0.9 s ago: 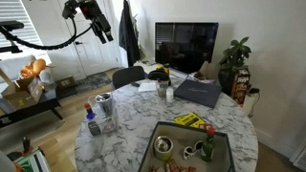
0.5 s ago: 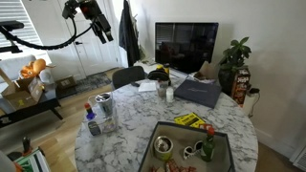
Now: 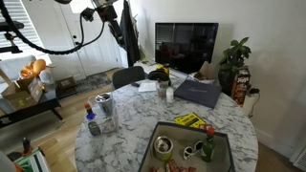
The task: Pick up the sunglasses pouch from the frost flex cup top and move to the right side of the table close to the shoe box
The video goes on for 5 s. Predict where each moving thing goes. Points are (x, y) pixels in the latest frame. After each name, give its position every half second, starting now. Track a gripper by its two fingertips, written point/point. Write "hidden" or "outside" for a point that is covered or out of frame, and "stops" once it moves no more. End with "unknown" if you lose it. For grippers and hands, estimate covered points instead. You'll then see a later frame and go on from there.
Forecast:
black sunglasses pouch: (158, 76) (158, 76) (158, 76) (158, 76) (158, 76) (158, 76) (158, 72) (160, 65) (165, 73) (163, 88) (160, 102)
gripper: (124, 45)/(121, 44) (139, 57)/(138, 52) (139, 57)/(139, 53) (151, 66)/(152, 60) (154, 74)/(154, 68) (154, 78)/(154, 73) (154, 77)/(154, 76) (156, 66)/(156, 66) (160, 84)/(160, 84) (148, 111)/(148, 111) (150, 114)/(151, 114)

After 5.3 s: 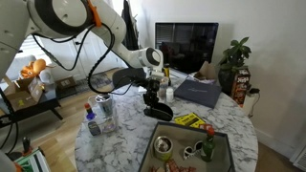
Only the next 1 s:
black sunglasses pouch: (159, 112) (162, 117) (158, 126)
gripper: (150, 114)/(151, 114) (154, 119)/(155, 119) (154, 120)/(157, 121)

